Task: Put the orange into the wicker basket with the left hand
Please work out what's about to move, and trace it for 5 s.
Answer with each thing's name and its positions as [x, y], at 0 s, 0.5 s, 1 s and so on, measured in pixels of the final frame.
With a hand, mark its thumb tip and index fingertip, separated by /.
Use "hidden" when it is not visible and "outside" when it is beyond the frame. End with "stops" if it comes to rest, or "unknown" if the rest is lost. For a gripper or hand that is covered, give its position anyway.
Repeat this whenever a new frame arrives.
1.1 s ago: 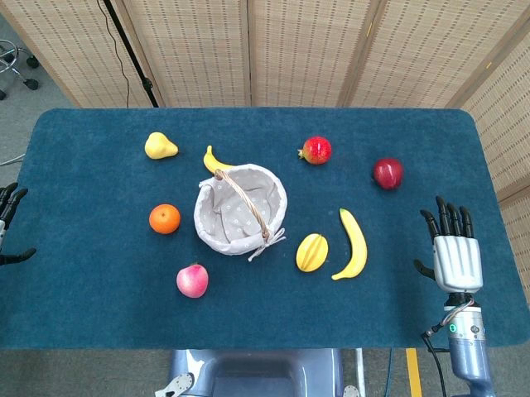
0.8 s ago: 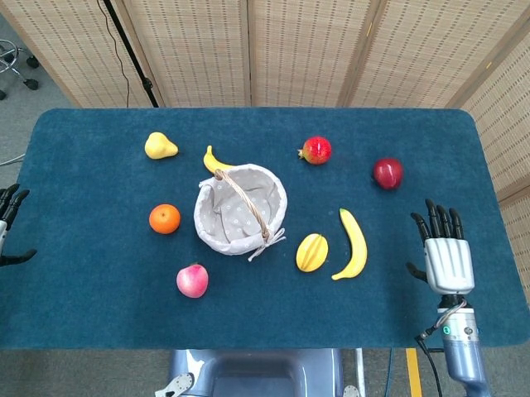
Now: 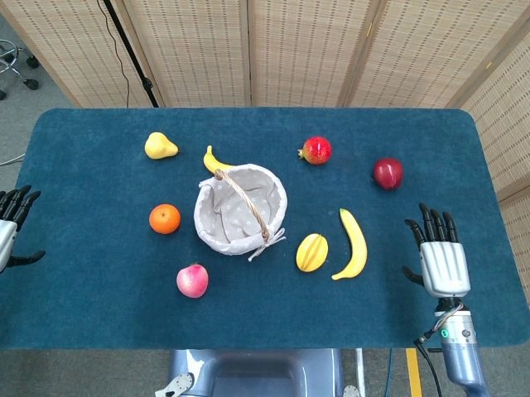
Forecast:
orange: [165, 219] [165, 219] [165, 219] [165, 219] [165, 219] [166, 221] [159, 209] [173, 198] [202, 192] [219, 196] [226, 196]
left robot hand: [45, 252]/[40, 193] [72, 241]/[71, 182] [124, 241]/[133, 186] [147, 242]/[160, 190] [164, 242]/[178, 193] [168, 239]/[178, 207] [164, 227]/[172, 196] [179, 216]/[187, 184] [206, 210]/[217, 179] [219, 217]/[232, 182] [202, 221]/[223, 172]
right robot hand: [403, 268]/[406, 221] [401, 267]/[404, 220] [402, 267]/[405, 220] [400, 269]/[403, 221] [396, 271]/[399, 224] [395, 272]/[398, 226] [394, 273]/[397, 226] [394, 273]/[396, 227] [394, 274]/[397, 227] [397, 271]/[401, 224] [400, 270]/[405, 223]

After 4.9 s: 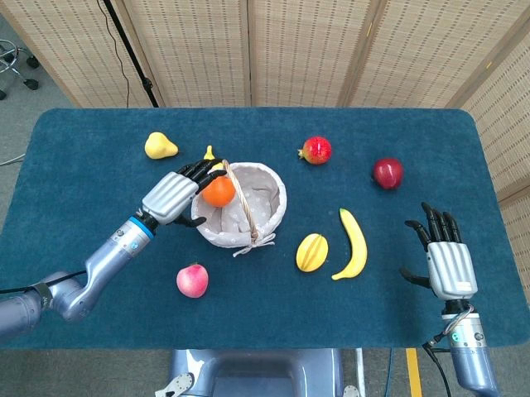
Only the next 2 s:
orange: [219, 191] [253, 216] [246, 208] stops
left robot hand: [205, 219]/[226, 172] [187, 228]/[210, 174] [83, 226]/[87, 167] [42, 234]/[33, 174] [41, 237]/[30, 178]

